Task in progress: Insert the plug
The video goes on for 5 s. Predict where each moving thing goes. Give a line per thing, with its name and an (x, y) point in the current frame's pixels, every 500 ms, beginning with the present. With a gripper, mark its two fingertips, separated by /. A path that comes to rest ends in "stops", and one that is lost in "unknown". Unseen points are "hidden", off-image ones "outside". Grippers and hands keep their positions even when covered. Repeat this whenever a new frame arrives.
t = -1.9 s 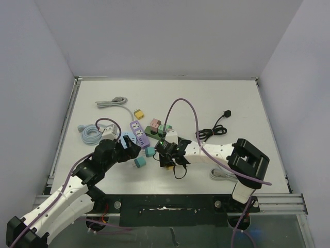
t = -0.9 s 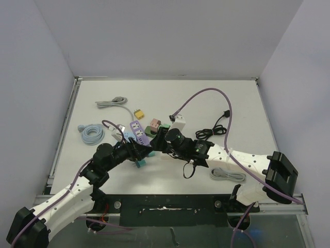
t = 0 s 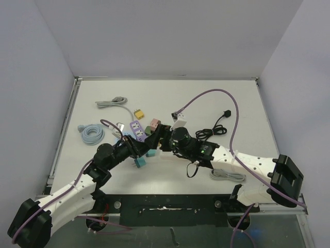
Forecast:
yellow plug adapter: (160, 143) (156, 141) (157, 141) (174, 132) (180, 133) (180, 136) stops
robot's left gripper: (152, 144)/(153, 144) (154, 145)/(154, 146) (153, 144)/(153, 147) (126, 139)/(138, 138) (120, 143)/(133, 143) stops
robot's right gripper: (145, 141)/(157, 142) (153, 145)/(158, 142) (154, 144)/(155, 142) (172, 126)/(175, 123) (178, 138)/(180, 135) (177, 138)/(178, 134) (176, 138)/(177, 135) (176, 138)/(177, 135) (180, 144)/(183, 138) stops

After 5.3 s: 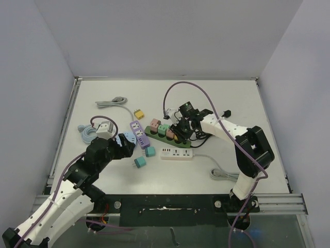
teal plug adapter: (140, 162) (140, 162) (140, 162) (140, 162) (141, 162) (142, 162) (145, 159) hidden hidden (157, 143) (170, 140)
robot's left gripper: (122, 145)/(134, 144) (127, 152)/(139, 150) (130, 161)/(142, 158) (133, 160)/(144, 156) (133, 162)/(144, 158) (138, 162)/(146, 159) (140, 158)/(147, 155) (143, 153)/(149, 150) (144, 149)/(149, 144) (133, 143)/(142, 136) (119, 134)/(132, 131)
robot's right gripper: (179, 143)/(181, 140) (177, 142)/(181, 137) (176, 128)/(186, 123) (178, 134)/(189, 131) (179, 137)/(190, 135) (176, 137)/(186, 135) (157, 157)/(169, 154) (146, 157)/(155, 154) (144, 150)/(147, 149) (148, 148)/(150, 146) (172, 143)/(174, 140)

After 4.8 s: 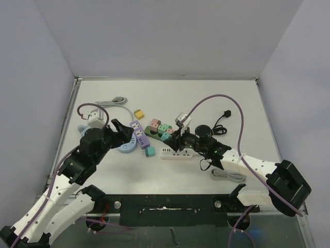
teal plug adapter: (166, 137) (177, 146) (177, 151) (174, 150) (171, 148) stops
white power strip: (176, 153) (176, 153) (176, 153) (174, 152) (171, 150) (169, 149) stops
robot's left gripper: (121, 133)/(133, 129) (125, 138)/(138, 136) (129, 140)/(141, 138) (129, 140)/(141, 139) (129, 141)/(141, 139) (129, 141)/(141, 139) (132, 154)/(144, 152) (136, 152)/(149, 152) (142, 148)/(154, 149) (149, 153)/(159, 154) (152, 151)/(162, 155)
robot's right gripper: (164, 141)/(166, 138) (176, 150)/(177, 146) (176, 155)/(177, 151) (175, 153)/(175, 150) (171, 153)/(171, 150) (167, 150)/(168, 145) (167, 136)/(174, 128) (170, 139)/(179, 136) (175, 138)/(183, 137) (175, 140)/(184, 139) (177, 140)/(186, 140)

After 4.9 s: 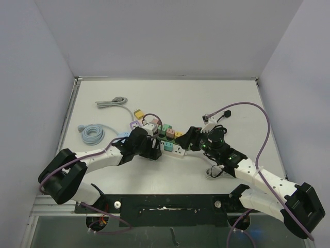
teal plug adapter: hidden hidden hidden hidden (153, 130) (148, 127) (145, 125) (152, 123) (159, 126) (161, 135) (162, 143)
robot's left gripper: (151, 150)/(161, 154) (155, 156)/(163, 159) (151, 153)/(157, 154) (151, 133)/(157, 131) (149, 127)/(152, 123) (143, 126)/(145, 121) (143, 127)/(144, 123) (139, 130)/(146, 123) (151, 131)/(158, 136) (159, 140)/(161, 144) (162, 143)/(163, 146)
robot's right gripper: (176, 139)/(185, 139) (178, 140)/(187, 140) (177, 146)/(186, 146) (154, 149)/(165, 144) (146, 133)/(158, 129) (142, 133)/(153, 127) (140, 129)/(149, 124) (147, 124)/(151, 123) (162, 133)/(163, 131) (164, 145)/(163, 142) (164, 147)/(163, 144)

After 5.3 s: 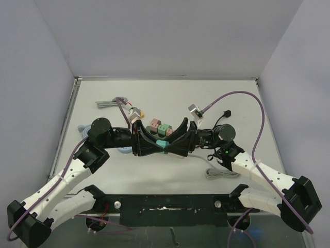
teal plug adapter: (162, 146) (155, 148) (145, 144) hidden hidden hidden hidden hidden hidden (124, 142) (124, 142)
robot's left gripper: (163, 145)/(163, 148) (157, 144)/(158, 148) (137, 139)/(138, 143) (125, 140)/(125, 144) (125, 139)/(125, 143) (125, 141)/(125, 145) (125, 142)/(125, 145) (126, 142)/(126, 145) (126, 142)/(126, 145) (123, 114)/(130, 128) (125, 105)/(138, 105)
robot's right gripper: (165, 149)/(163, 143) (181, 144)/(186, 136) (184, 146)/(191, 139) (184, 147)/(191, 141) (184, 147)/(191, 141) (184, 147)/(192, 141) (185, 148)/(192, 142) (186, 149)/(193, 142) (186, 149)/(194, 143) (187, 147)/(195, 141) (189, 142)/(199, 140)

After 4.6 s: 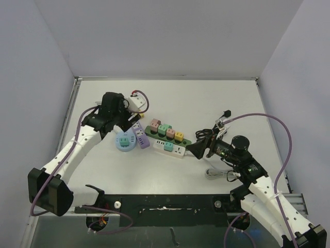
yellow plug adapter: (139, 114) (139, 114) (139, 114) (139, 114) (140, 114) (149, 115) (148, 113) (146, 112) (149, 112) (155, 114) (146, 123)
robot's left gripper: (120, 110)/(130, 121) (128, 108)/(141, 106) (133, 113)/(142, 109) (135, 115)/(140, 113) (137, 112)/(142, 109) (147, 116)/(150, 111) (148, 117)/(148, 111) (146, 115)/(146, 109) (147, 118)/(146, 110) (127, 122)/(133, 114) (104, 121)/(114, 115)
robot's right gripper: (187, 146)/(195, 141) (190, 141)/(200, 140) (191, 141)/(200, 141) (190, 142)/(200, 142) (185, 139)/(195, 139) (157, 123)/(169, 121) (145, 120)/(157, 117) (144, 116)/(152, 114) (144, 117)/(148, 115) (157, 118)/(161, 116) (143, 131)/(146, 129)

